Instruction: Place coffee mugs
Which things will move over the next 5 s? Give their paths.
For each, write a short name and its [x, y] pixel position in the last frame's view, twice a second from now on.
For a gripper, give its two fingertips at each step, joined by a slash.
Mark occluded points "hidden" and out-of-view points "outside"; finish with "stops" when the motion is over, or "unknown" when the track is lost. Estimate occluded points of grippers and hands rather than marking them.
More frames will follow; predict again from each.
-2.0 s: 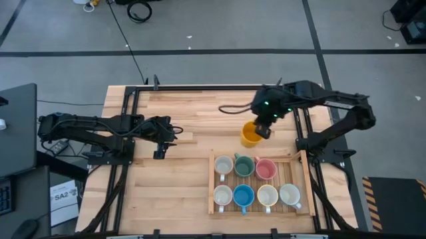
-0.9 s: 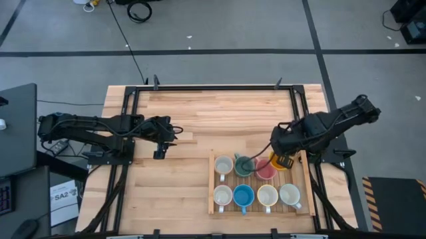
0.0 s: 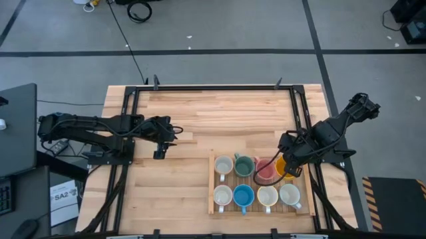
robot's right gripper: [290, 158]/[290, 157] [293, 157]/[293, 157] [290, 158]/[290, 158] [287, 162]/[287, 161] [286, 163]/[286, 161] [286, 163]/[286, 162] [286, 164]/[286, 164] [282, 160]/[282, 160] [281, 161]/[281, 161] [281, 164]/[282, 159] [284, 164]/[284, 160]

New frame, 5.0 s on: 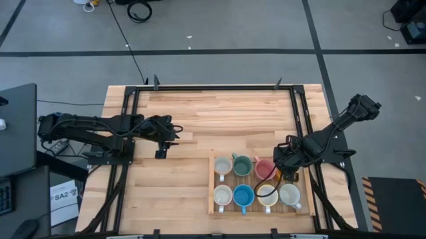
robot's left gripper: [179, 138]/[179, 144] [188, 134]/[188, 140] [178, 126]/[177, 132] [162, 130]/[162, 136] [160, 133]/[160, 139] [166, 136]/[166, 142] stops
robot's right gripper: [284, 164]/[284, 160] [274, 151]/[274, 146] [267, 123]/[268, 118] [276, 113]/[277, 108] [284, 111]/[285, 107] [286, 113]/[287, 109] [282, 118]/[282, 115] [276, 124]/[277, 120] [272, 127]/[273, 123] [268, 130]/[269, 126] [266, 132]/[266, 128]

